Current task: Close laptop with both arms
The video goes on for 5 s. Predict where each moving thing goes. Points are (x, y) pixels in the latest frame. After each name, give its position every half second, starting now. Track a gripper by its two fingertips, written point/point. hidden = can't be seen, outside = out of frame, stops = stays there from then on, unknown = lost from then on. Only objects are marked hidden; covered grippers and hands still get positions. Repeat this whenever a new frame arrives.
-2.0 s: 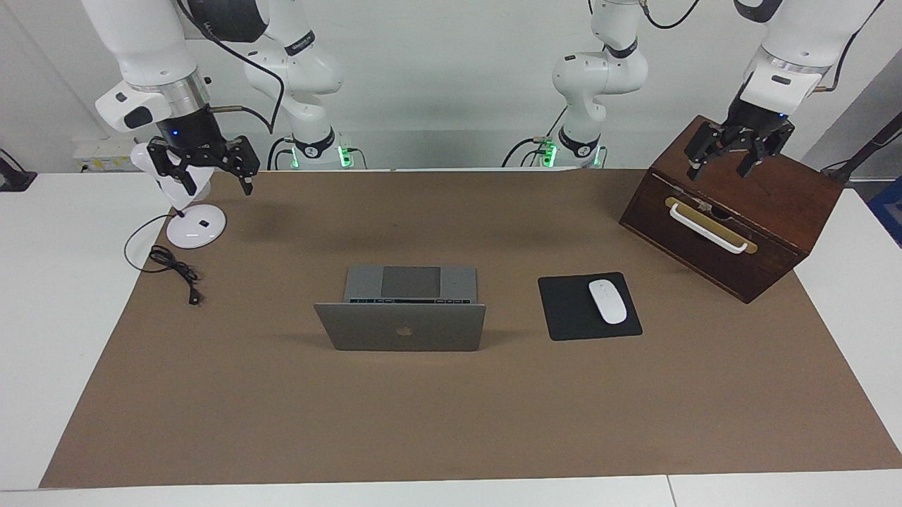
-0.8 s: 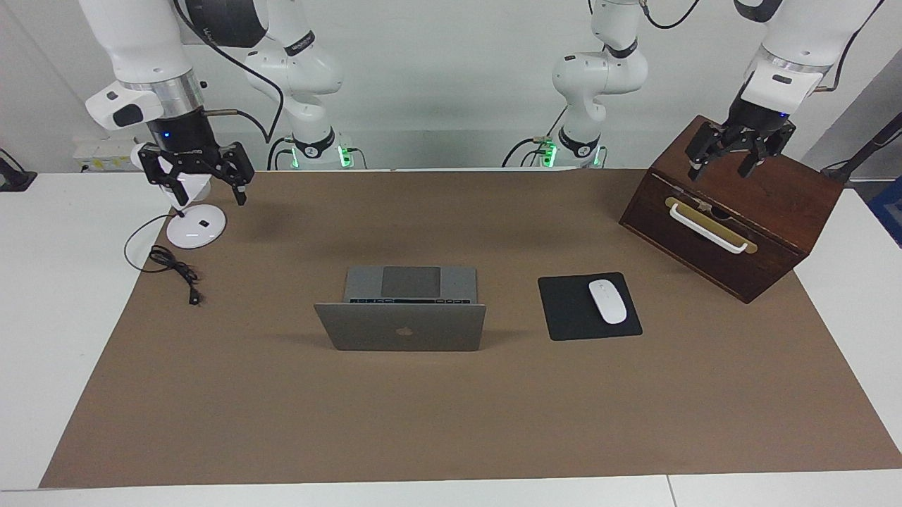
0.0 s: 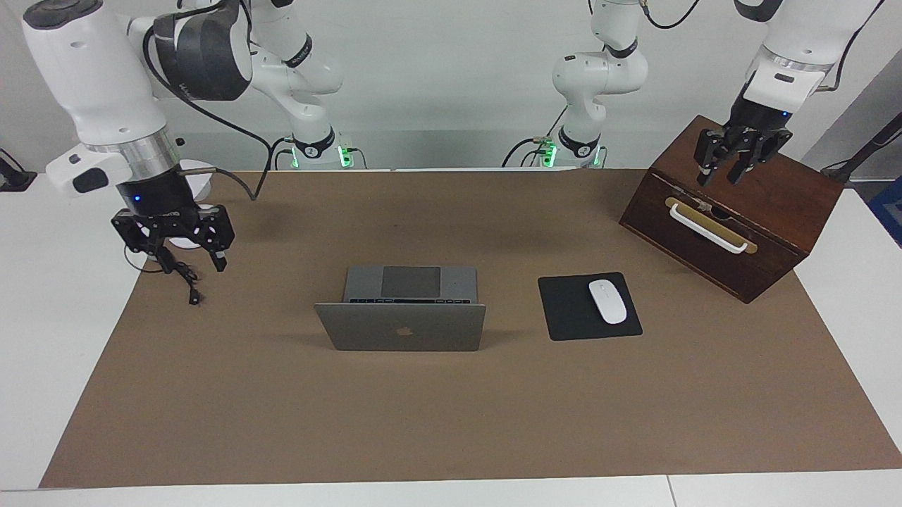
robot's left gripper: (705, 181)/(734, 178) (725, 186)/(726, 186) (722, 203)/(723, 203) (668, 222)/(668, 222) (601, 229)/(602, 229) (567, 237)/(568, 238) (531, 248)/(531, 248) (500, 265)/(500, 265) (485, 271)/(485, 272) (474, 284)/(475, 284) (470, 288)/(471, 288)
robot's right gripper: (172, 270)/(220, 269) (204, 311)/(225, 309) (244, 339)/(245, 339) (318, 351)/(319, 351) (342, 346)/(343, 346) (344, 351)/(345, 351) (347, 353)/(348, 353) (352, 349)/(353, 349) stops

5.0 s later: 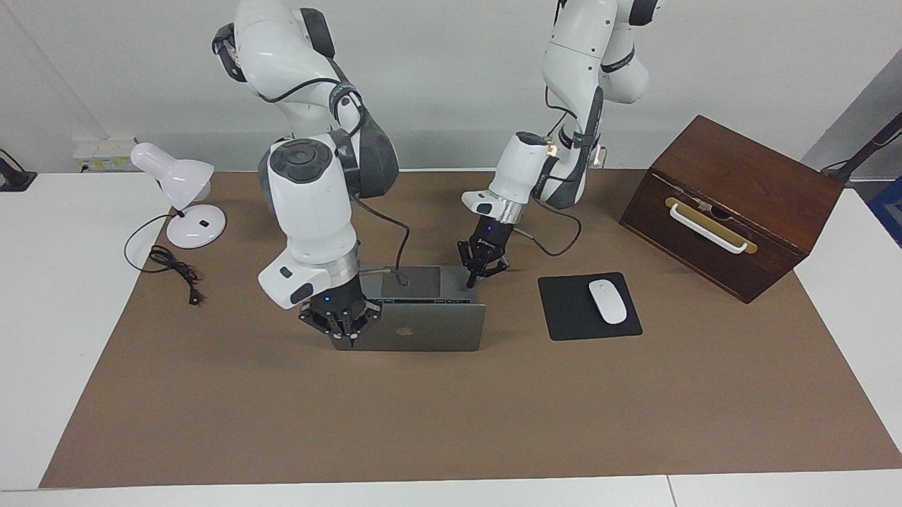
robot's right gripper: (348, 345)/(348, 345) (347, 342)/(348, 342) (347, 337)/(348, 337) (354, 323)/(354, 323) (360, 307)/(361, 307) (368, 286)/(369, 286) stops

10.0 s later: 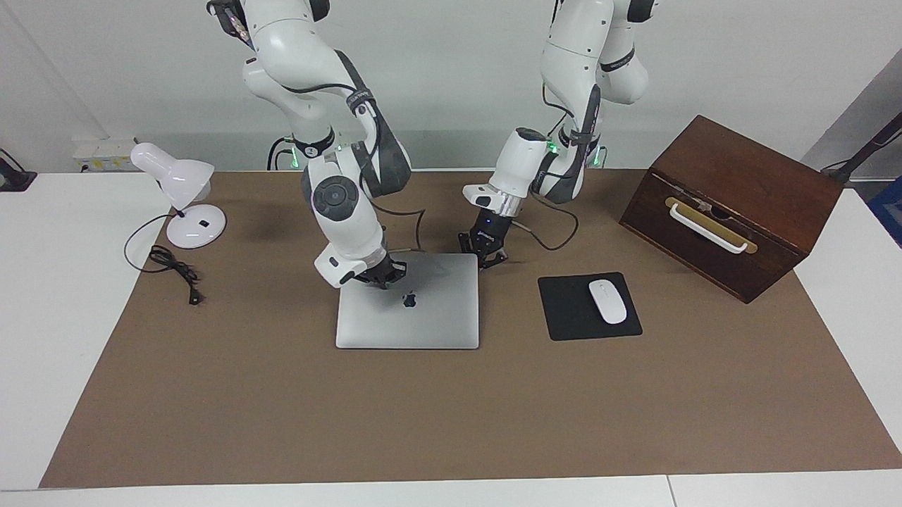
robot's left gripper: (469, 279)/(470, 279) (469, 279)/(470, 279) (470, 278)/(470, 278) (470, 278)/(470, 278) (470, 278)/(470, 278) (470, 278)/(470, 278) (470, 278)/(470, 278) (470, 278)/(470, 278) (471, 277)/(471, 278) (480, 272)/(480, 272) (499, 258)/(500, 258)
robot's right gripper: (384, 287)/(384, 287) (384, 287)/(384, 287) (384, 287)/(384, 287) (384, 288)/(385, 288) (384, 288)/(385, 288) (383, 286)/(383, 286) (371, 286)/(371, 286) (321, 301)/(351, 299) (274, 302)/(322, 298) (248, 289)/(300, 285) (224, 242)/(280, 240)

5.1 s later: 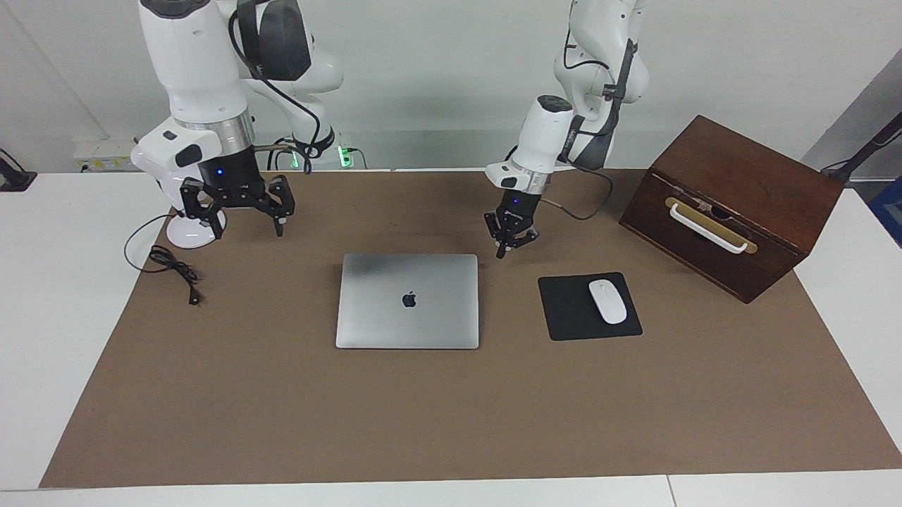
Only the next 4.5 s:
robot's left gripper: (500, 258)/(500, 258) (512, 258)/(512, 258) (545, 247)/(546, 247) (567, 237)/(567, 237) (604, 221)/(605, 221) (670, 207)/(674, 208) (679, 197)/(726, 204) (693, 192)/(739, 189) (703, 165)/(749, 161) (695, 164)/(739, 159)
robot's right gripper: (222, 236)/(278, 234) (198, 205)/(256, 205) (187, 204)/(245, 205) (190, 203)/(247, 204) (194, 203)/(250, 204) (209, 197)/(262, 197) (211, 186)/(264, 187) stops

